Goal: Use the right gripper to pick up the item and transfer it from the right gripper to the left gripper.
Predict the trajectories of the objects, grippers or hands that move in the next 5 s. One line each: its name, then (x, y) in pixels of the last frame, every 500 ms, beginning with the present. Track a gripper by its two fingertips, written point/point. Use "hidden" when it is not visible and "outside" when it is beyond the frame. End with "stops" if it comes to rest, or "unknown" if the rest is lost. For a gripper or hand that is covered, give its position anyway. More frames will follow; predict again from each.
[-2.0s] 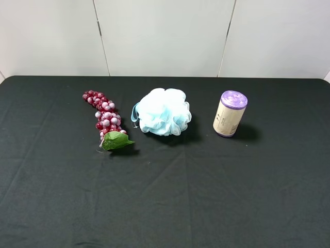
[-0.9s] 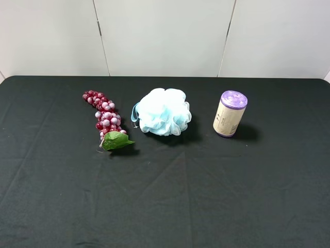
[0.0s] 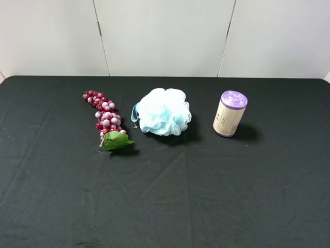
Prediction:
purple roll with beige label: (230, 114) (230, 114) (230, 114) (230, 114) (230, 114) (230, 114) (230, 114) (230, 114) (230, 114) (229, 113) (230, 99)
right gripper: outside outside (305, 41)/(324, 35) (257, 59)/(300, 50) (238, 87)/(275, 80) (228, 95)/(260, 90) (219, 103)/(248, 97) (214, 112)/(242, 105) (215, 115)/(240, 107) (219, 116)/(236, 107) (220, 101)/(238, 93)

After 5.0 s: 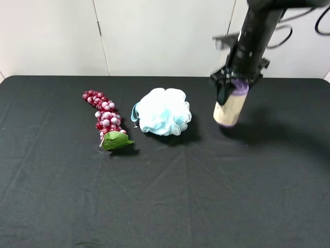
purple roll with beige label: (231, 102) (222, 66) (225, 46) (209, 63) (194, 78) (170, 95) (163, 97) (160, 95) (157, 93) (154, 90) (154, 90)
right gripper: (221, 104)/(238, 96) (212, 65)/(231, 60) (213, 42)/(232, 41) (201, 59)/(217, 57) (189, 75)/(202, 71) (165, 98)/(180, 91) (157, 103)/(173, 95) (154, 99)/(170, 92) (151, 96)/(167, 90) (148, 93)/(165, 87) (147, 93)/(164, 86)
left gripper: outside outside outside outside outside outside outside outside outside (154, 136)/(124, 72) (160, 132)/(129, 72)

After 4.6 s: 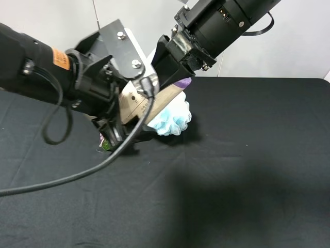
purple roll with beige label: (154, 90) (154, 90) (154, 89) (154, 91) (154, 93) (154, 95) (154, 99) stops
right gripper: (147, 92)/(164, 86) (147, 93)/(164, 86) (146, 94)/(164, 86) (146, 96)/(165, 87) (147, 98)/(174, 84) (152, 88)/(179, 74) (167, 60)/(195, 48) (210, 37)/(238, 27) (288, 50)/(303, 37) outside outside
left gripper: (154, 136)/(124, 72) (162, 131)/(130, 72) (169, 127)/(137, 72) (168, 117)/(143, 78) (166, 118)/(143, 80) (166, 119)/(143, 81) (165, 122)/(142, 84) stops

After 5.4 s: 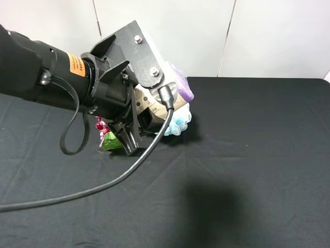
purple roll with beige label: (154, 101) (154, 101) (154, 96) (140, 78) (91, 55) (29, 51) (29, 81) (39, 108) (46, 129) (49, 135) (50, 137)
left gripper: (165, 123)/(142, 86) (165, 123)/(142, 86) (167, 121)/(143, 80) (159, 108)/(131, 61) (111, 81)/(84, 44) (49, 72)/(18, 45) (51, 96)/(19, 84) (58, 120)/(29, 112) (64, 136)/(33, 132) (67, 134)/(27, 132) (66, 123)/(25, 122)

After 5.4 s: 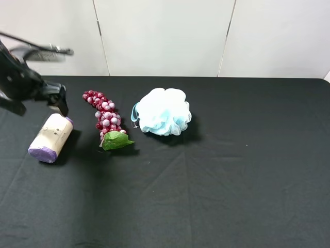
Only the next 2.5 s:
left gripper: (65, 115)/(23, 114) (29, 85)/(1, 86) outside outside outside outside

